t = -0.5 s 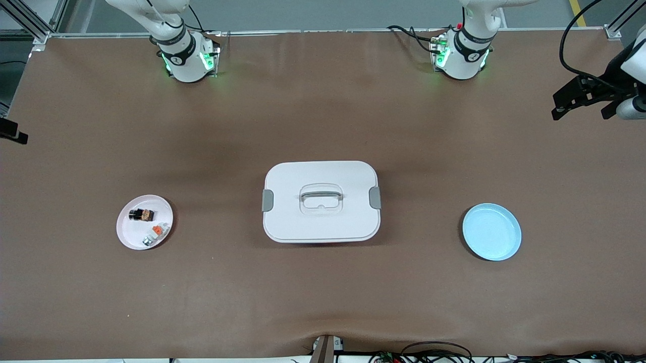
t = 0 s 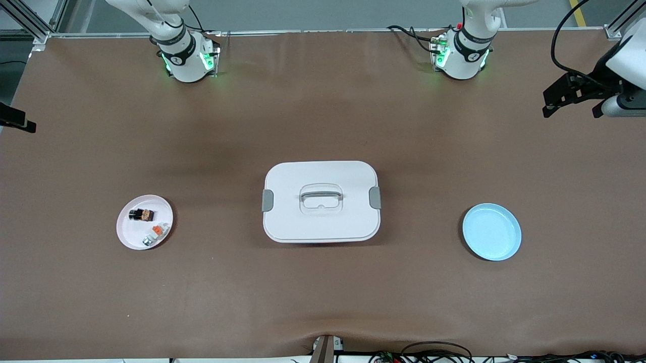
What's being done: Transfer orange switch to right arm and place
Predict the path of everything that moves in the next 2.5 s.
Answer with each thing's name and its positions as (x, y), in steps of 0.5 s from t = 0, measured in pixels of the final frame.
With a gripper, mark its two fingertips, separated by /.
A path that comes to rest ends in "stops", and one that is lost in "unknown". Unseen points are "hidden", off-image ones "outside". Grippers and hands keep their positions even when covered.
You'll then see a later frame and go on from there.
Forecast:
robot's left gripper: (546, 115)/(592, 115) (549, 108)/(596, 108) (556, 109)/(602, 108) stops
robot's right gripper: outside/(34, 129) outside/(29, 131) outside/(39, 129) (5, 129)/(49, 126) outside/(42, 124) outside/(41, 125)

